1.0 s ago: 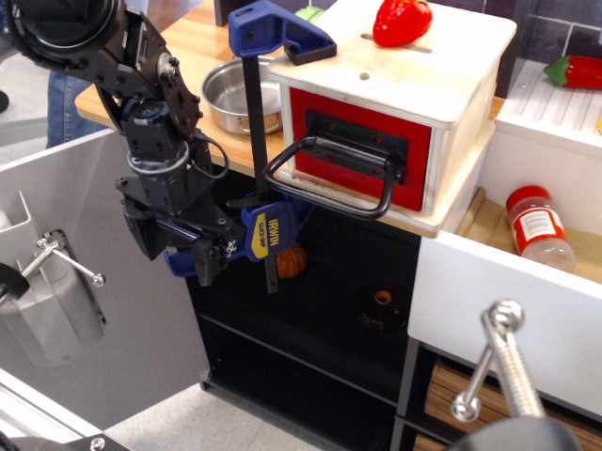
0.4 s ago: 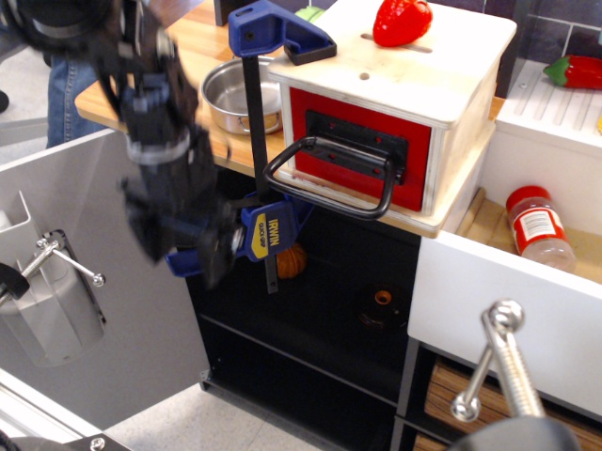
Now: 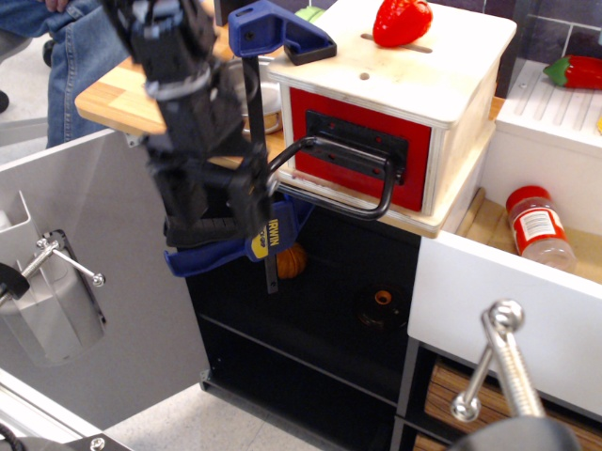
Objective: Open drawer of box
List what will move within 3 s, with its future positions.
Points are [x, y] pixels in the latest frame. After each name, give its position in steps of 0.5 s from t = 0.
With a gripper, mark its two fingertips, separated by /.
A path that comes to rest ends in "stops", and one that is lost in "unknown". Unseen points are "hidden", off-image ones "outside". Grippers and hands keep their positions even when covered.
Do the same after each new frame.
red-front wooden drawer with black handle: [354, 155] [354, 155] [354, 155] [352, 158] [350, 162] [341, 176] [322, 200]
black robot gripper: [187, 226]/[252, 237] [241, 197]/[310, 204] [298, 164]/[367, 175] [296, 179]/[362, 193] [293, 201]/[356, 219] [271, 234]/[335, 254] [223, 285]/[291, 311]

